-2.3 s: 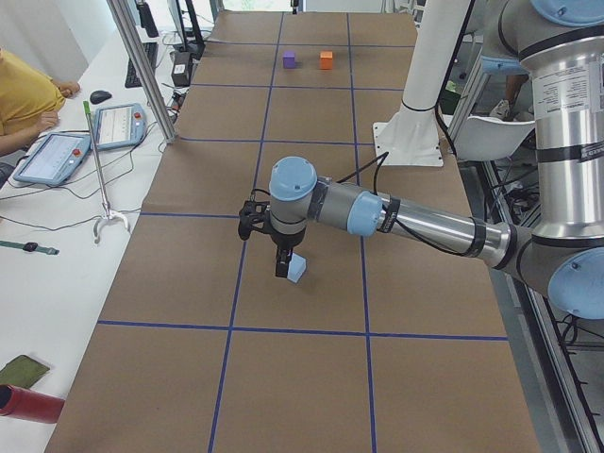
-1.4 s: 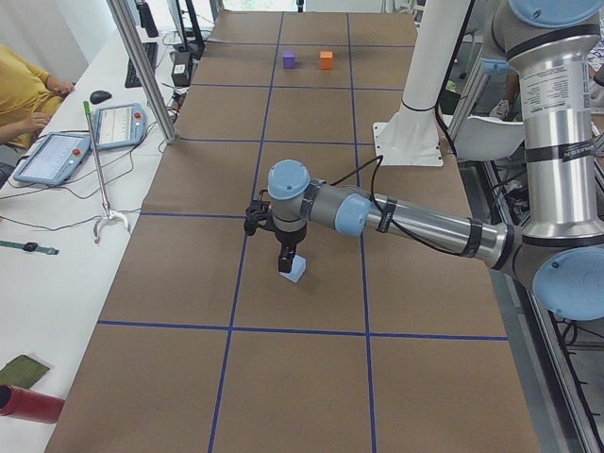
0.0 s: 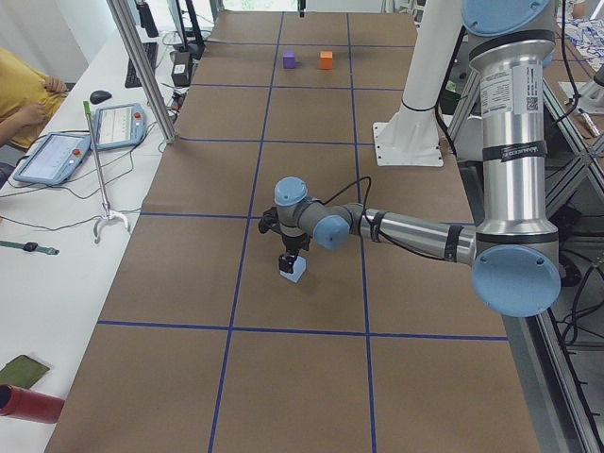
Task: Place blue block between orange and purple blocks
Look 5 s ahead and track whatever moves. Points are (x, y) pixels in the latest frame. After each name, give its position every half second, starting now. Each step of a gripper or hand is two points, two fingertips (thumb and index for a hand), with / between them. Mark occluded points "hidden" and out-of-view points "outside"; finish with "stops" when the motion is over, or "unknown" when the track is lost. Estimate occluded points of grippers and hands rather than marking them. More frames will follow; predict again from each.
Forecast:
light blue block: (293, 268) (293, 268) (293, 267) (292, 265) (292, 265) (292, 266) (293, 264) (294, 246) (291, 190) (297, 140) (302, 119)
hand on the left: (40, 105)/(46, 110) (56, 98)/(62, 104) (58, 97)/(65, 103) stops
robot's left gripper: (290, 272)/(305, 252) (290, 272)/(304, 252) (287, 265)/(302, 246) (282, 268)/(299, 250) (279, 271)/(296, 253) (279, 274)/(295, 256) (285, 275)/(296, 261) (291, 255)/(297, 242) (287, 197)/(289, 183) (300, 142)/(300, 131) (304, 114)/(304, 105)

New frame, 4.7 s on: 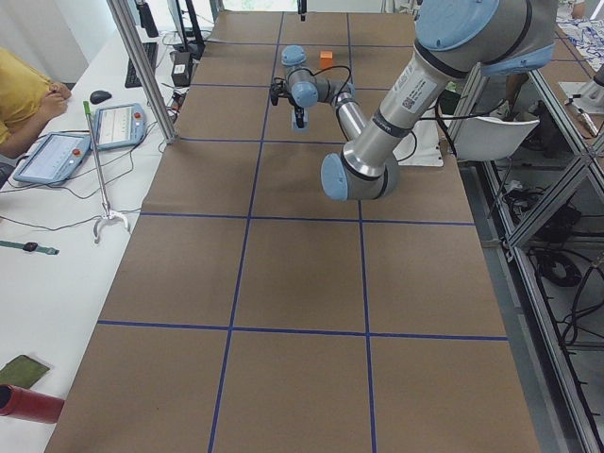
light blue block: (300, 122) (303, 118) (306, 114) (308, 111) (309, 110) hidden hidden hidden hidden hidden hidden
robot's left gripper: (301, 127)/(301, 116) (306, 113)/(306, 105) (310, 115)/(310, 107) (306, 108)/(306, 96) (297, 106)/(297, 91) (291, 143)/(294, 126) (288, 164)/(292, 146) stops
robot's right gripper: (304, 23)/(301, 17) (304, 24)/(301, 18) (304, 26)/(300, 20) (304, 28)/(300, 22) (302, 43)/(301, 37) (301, 71)/(301, 65) (312, 102)/(311, 94) (316, 111)/(313, 102) (315, 113)/(311, 103) (312, 117)/(307, 107) (310, 117)/(305, 108)

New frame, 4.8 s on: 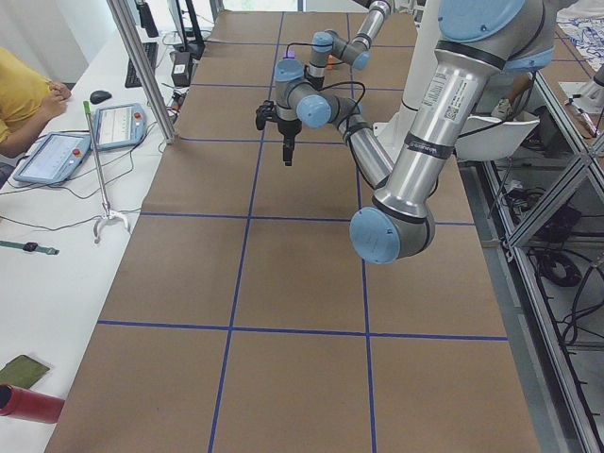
light blue block: hidden hidden (304, 76) (311, 56) (310, 50) (308, 52) (306, 55) (304, 58) stops
robot's left gripper: (288, 166)/(292, 148) (288, 166)/(291, 148) (280, 179)/(285, 160) (265, 210)/(274, 189) (257, 234)/(267, 211) stops
robot's right gripper: (311, 117)/(306, 107) (305, 113)/(302, 107) (302, 83)/(299, 77) (311, 57)/(309, 51) (310, 55)/(309, 49) (306, 58)/(306, 52) (304, 61)/(304, 55) (303, 63)/(304, 56) (304, 65)/(305, 59) (304, 66)/(305, 56) (302, 54)/(304, 47)

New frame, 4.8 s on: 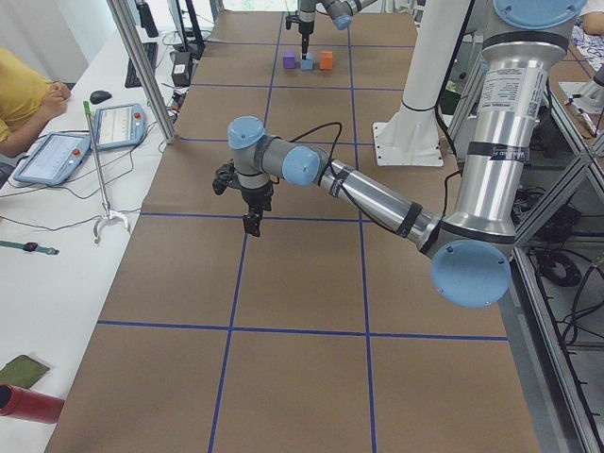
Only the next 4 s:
robot's left gripper: (256, 236)/(267, 212) (252, 244)/(263, 220) (239, 278)/(251, 249) (239, 294)/(252, 264) stops
robot's right gripper: (304, 61)/(305, 53) (297, 36)/(298, 30) (295, 12)/(294, 5) (296, 10)/(295, 2) (297, 13)/(295, 5) (298, 12)/(297, 5) stops

